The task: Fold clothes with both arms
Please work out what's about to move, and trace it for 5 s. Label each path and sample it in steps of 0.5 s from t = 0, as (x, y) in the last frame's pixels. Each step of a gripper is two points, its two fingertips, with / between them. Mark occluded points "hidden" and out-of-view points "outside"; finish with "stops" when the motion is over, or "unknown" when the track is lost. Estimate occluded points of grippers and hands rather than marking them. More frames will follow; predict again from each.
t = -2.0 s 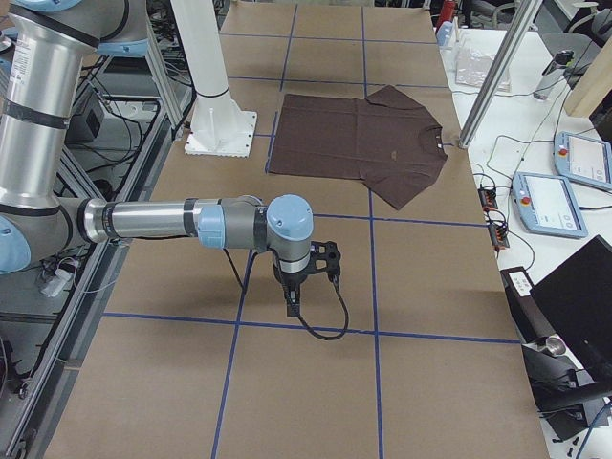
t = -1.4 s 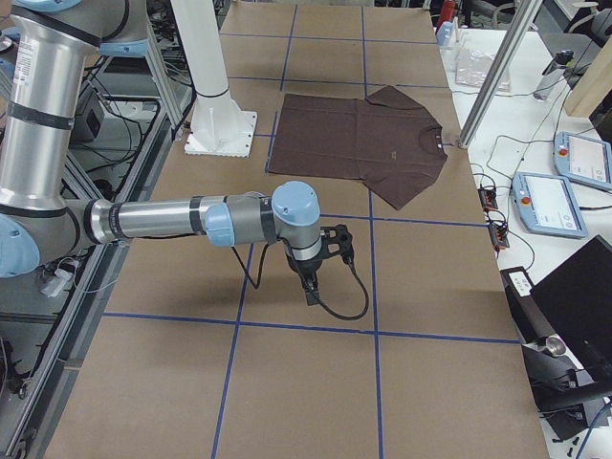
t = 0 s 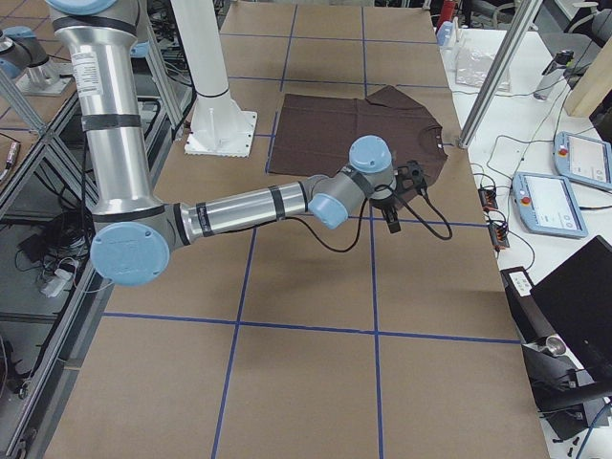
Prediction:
robot's right gripper: (385, 200)/(394, 227) (390, 169)/(394, 189) (392, 179)/(394, 193) (395, 189)/(397, 202) (396, 195)/(398, 208) (396, 199)/(398, 211) (397, 200)/(399, 210) (401, 197)/(401, 198) (403, 169)/(403, 169) (399, 153)/(399, 153) (399, 146)/(399, 153)

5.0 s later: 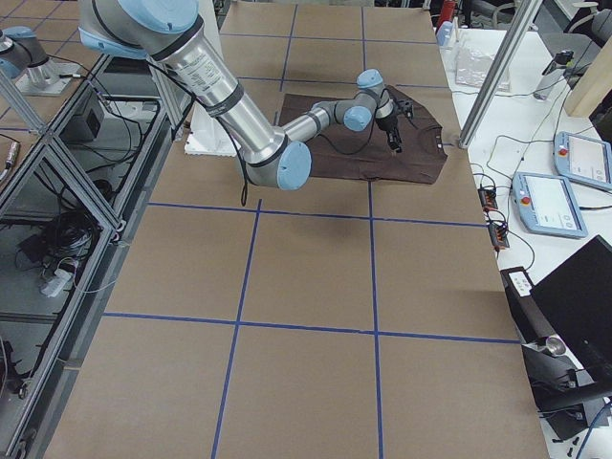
robot's left gripper: outside outside (375, 5)/(369, 11) (383, 42)/(383, 48) (387, 70)/(388, 76) (387, 80)/(387, 87) (389, 83)/(388, 89) (389, 83)/(388, 90) (388, 85)/(387, 91) stops
robot's right gripper: (399, 145)/(399, 152) (405, 129)/(408, 145) (410, 143)/(418, 162) (408, 160)/(418, 182) (406, 163)/(417, 185) stops

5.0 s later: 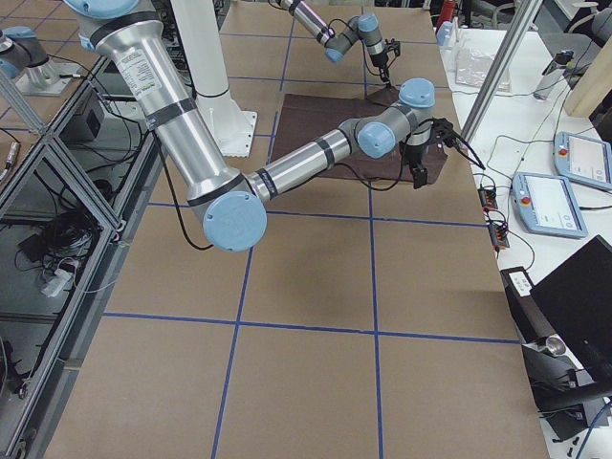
robot's left gripper: (388, 89)/(388, 89) (392, 90)/(392, 90) (396, 94)/(396, 94) (393, 101)/(393, 101) (390, 105)/(390, 106) (387, 100)/(388, 106) (371, 89)/(371, 97) (333, 87)/(331, 93) (293, 88)/(294, 93) (284, 93)/(286, 96) (285, 93)/(286, 97)
robot's right gripper: (406, 165)/(416, 187) (406, 165)/(417, 187) (406, 165)/(416, 187) (406, 165)/(416, 187) (406, 166)/(416, 188) (400, 160)/(409, 182) (359, 133)/(362, 153) (305, 126)/(302, 146) (279, 132)/(273, 153) stops

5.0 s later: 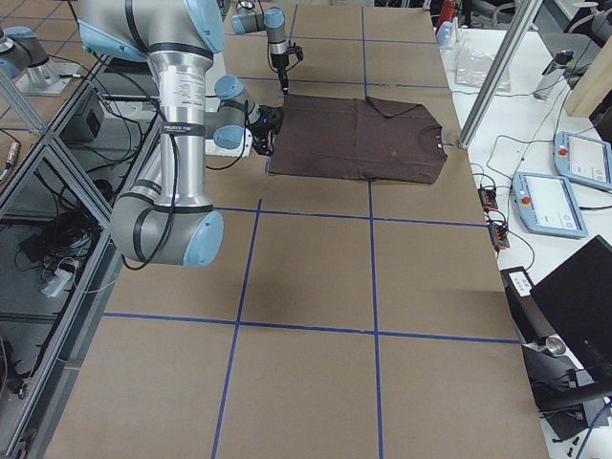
robot's right gripper: (277, 133)/(271, 154) (277, 133)/(271, 154) (277, 133)/(271, 154) (278, 133)/(272, 154) (278, 133)/(272, 154) (278, 133)/(272, 154) (279, 133)/(272, 154) (278, 136)/(271, 155) (276, 143)/(268, 157) (273, 148)/(265, 162) (273, 159)/(266, 171)

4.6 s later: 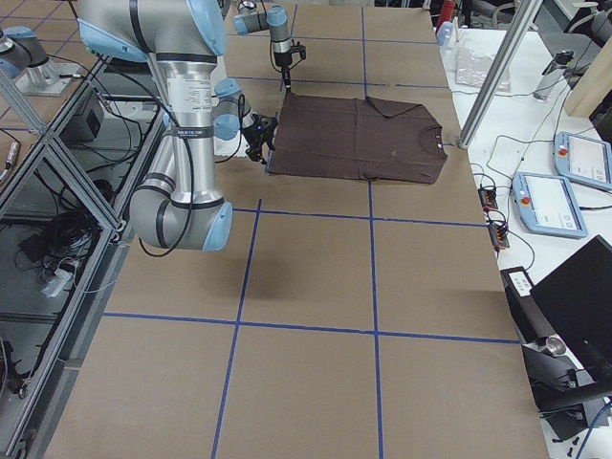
dark brown T-shirt: (356, 139) (356, 139) (354, 137) (352, 135) (349, 132) (344, 130) (337, 129) (340, 131) (347, 132) (355, 135) (355, 135)
robot's left gripper: (289, 94)/(289, 94) (289, 94)/(289, 94) (289, 94)/(289, 94) (289, 94)/(289, 94) (285, 87)/(285, 87) (267, 51)/(267, 51) (276, 48)/(276, 48) (309, 48)/(309, 48) (339, 57)/(339, 57) (363, 68)/(363, 68) (373, 81)/(373, 81)
robot's right gripper: (273, 151)/(265, 164) (273, 160)/(266, 172) (273, 163)/(267, 174) (272, 169)/(271, 169) (274, 153)/(274, 154) (261, 123)/(261, 124) (273, 114)/(273, 114) (315, 113)/(314, 113) (350, 128)/(350, 128) (368, 144)/(368, 145) (378, 157)/(378, 157)

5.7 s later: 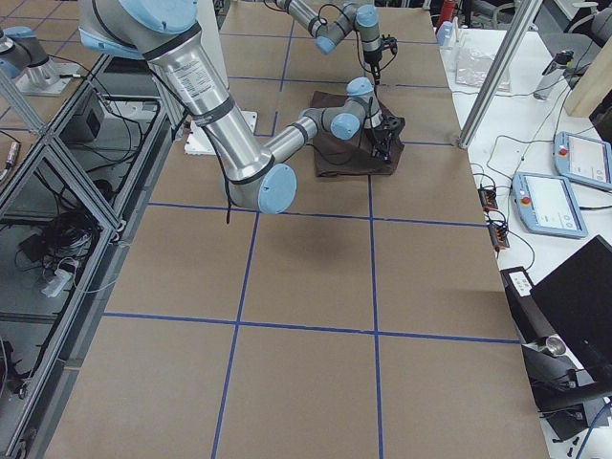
dark brown T-shirt: (356, 135) (356, 135) (356, 135) (356, 135) (356, 135) (356, 135) (354, 130) (353, 124) (357, 119) (368, 112) (379, 105)
robot's left gripper: (376, 86)/(376, 86) (375, 87)/(375, 89) (368, 77)/(368, 86) (337, 81)/(338, 89) (323, 93)/(324, 97) (319, 96)/(319, 100) (319, 98)/(319, 98) (327, 92)/(327, 92) (363, 75)/(363, 75) (401, 70)/(401, 70) (412, 65)/(413, 71)
robot's right gripper: (388, 162)/(388, 163) (389, 167)/(387, 169) (392, 152)/(388, 166) (391, 147)/(387, 164) (391, 147)/(387, 164) (391, 148)/(387, 165) (391, 149)/(387, 166) (391, 149)/(387, 166) (391, 148)/(387, 165) (391, 147)/(387, 165) (390, 141)/(386, 159)

